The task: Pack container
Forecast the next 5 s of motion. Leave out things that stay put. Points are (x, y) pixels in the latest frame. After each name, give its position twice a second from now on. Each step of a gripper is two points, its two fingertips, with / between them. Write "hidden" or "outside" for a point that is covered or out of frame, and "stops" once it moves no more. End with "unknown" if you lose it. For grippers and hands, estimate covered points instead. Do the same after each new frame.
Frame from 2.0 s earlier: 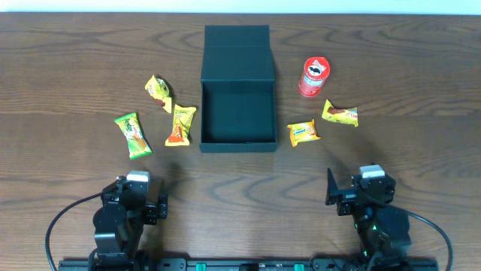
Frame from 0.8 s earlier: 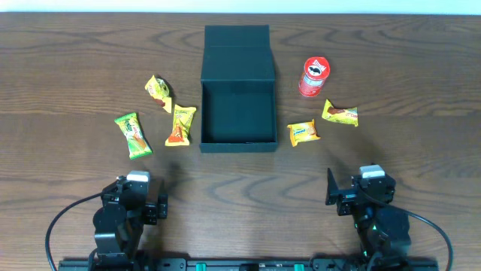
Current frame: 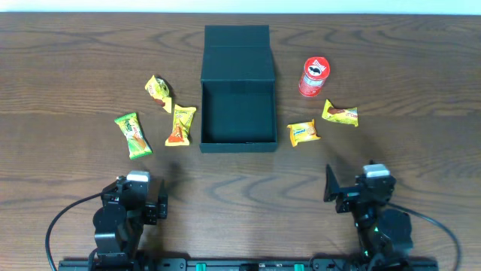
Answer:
red Pringles can: (313, 77) (313, 77) (313, 77) (313, 77) (313, 77) (313, 77) (311, 77) (310, 76) (272, 17) (201, 73) (214, 90)
robot's right gripper: (327, 165)/(367, 161) (326, 155)/(339, 157) (310, 108)/(338, 116) (303, 52)/(339, 54) (299, 62)/(332, 64) (296, 74)/(328, 76) (300, 74)/(324, 76) (300, 71)/(320, 73) (268, 13)/(283, 13) (204, 76)/(214, 74) (223, 108)/(233, 111)

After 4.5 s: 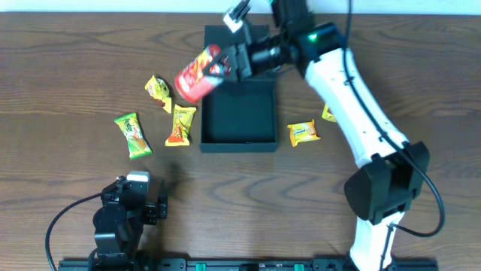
red Pringles can: (201, 73) (214, 90) (226, 107) (238, 123) (231, 123) (224, 123) (221, 125) (229, 125) (237, 120) stops
robot's right gripper: (204, 76)/(214, 74) (223, 108)/(233, 111) (229, 112)/(248, 119) (227, 117)/(254, 127) (216, 128)/(241, 133) (212, 123)/(232, 126) (212, 127)/(236, 134) (219, 126)/(248, 133) (228, 118)/(260, 124) (253, 98)/(253, 98) (260, 106)/(260, 106)

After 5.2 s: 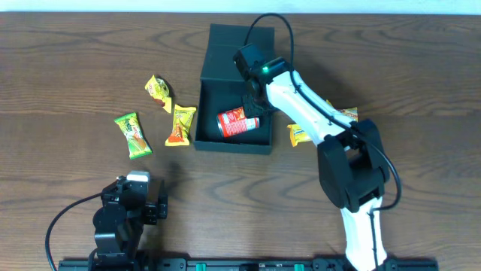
red Pringles can: (238, 122) (225, 128) (216, 131) (216, 131) (217, 130) (218, 130) (221, 130) (223, 129) stops
robot's right gripper: (261, 111)/(261, 111) (244, 129)/(244, 129) (241, 141)/(241, 141) (245, 129)/(245, 129) (262, 111)/(262, 111) (265, 100)/(265, 100) (264, 88)/(264, 88) (254, 104)/(254, 104) (228, 106)/(228, 106) (207, 122)/(207, 122) (211, 109)/(211, 109)

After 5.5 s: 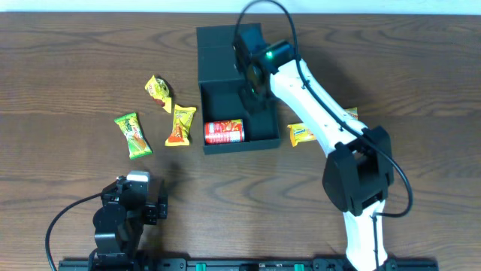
robot's right gripper: (257, 106)/(257, 106) (264, 121)/(264, 121) (265, 139)/(265, 139) (266, 142)/(266, 142) (265, 143)/(265, 143) (291, 96)/(292, 95) (298, 138)/(327, 131) (291, 141)/(320, 134) (288, 136)/(318, 128) (291, 135)/(312, 130) (295, 133)/(312, 129)

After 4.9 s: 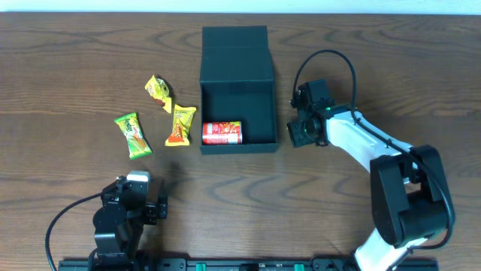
small yellow-orange biscuit packet: hidden (298, 90) hidden hidden (258, 134) stops
yellow and brown snack packet: hidden (340, 114) (340, 114) (340, 114) (340, 114) (340, 114) hidden hidden (340, 116) (337, 119) (328, 114)
robot's right gripper: (294, 137)/(312, 132) (285, 91)/(302, 88) (247, 118)/(264, 116) (251, 129)/(267, 129) (249, 133)/(271, 133) (241, 114)/(263, 113) (274, 82)/(303, 77) (334, 101)/(363, 86) (326, 123)/(348, 110) (328, 121)/(340, 115) (298, 85)/(313, 77)

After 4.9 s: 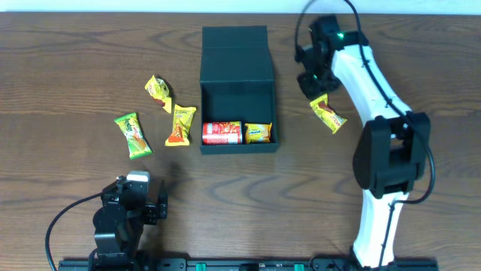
yellow and brown snack packet: (328, 114) (328, 114) (328, 114) (326, 115) (323, 108) (289, 94) (258, 92) (256, 106) (262, 106) stops
robot's right gripper: (306, 93)/(315, 88) (322, 102)/(341, 94) (315, 105)/(335, 98) (316, 115)/(328, 110) (318, 112)/(322, 111) (299, 66)/(302, 66) (243, 91)/(246, 90) (251, 104)/(254, 104) (262, 100)/(269, 100) (253, 100)/(273, 99) (263, 48)/(300, 35)

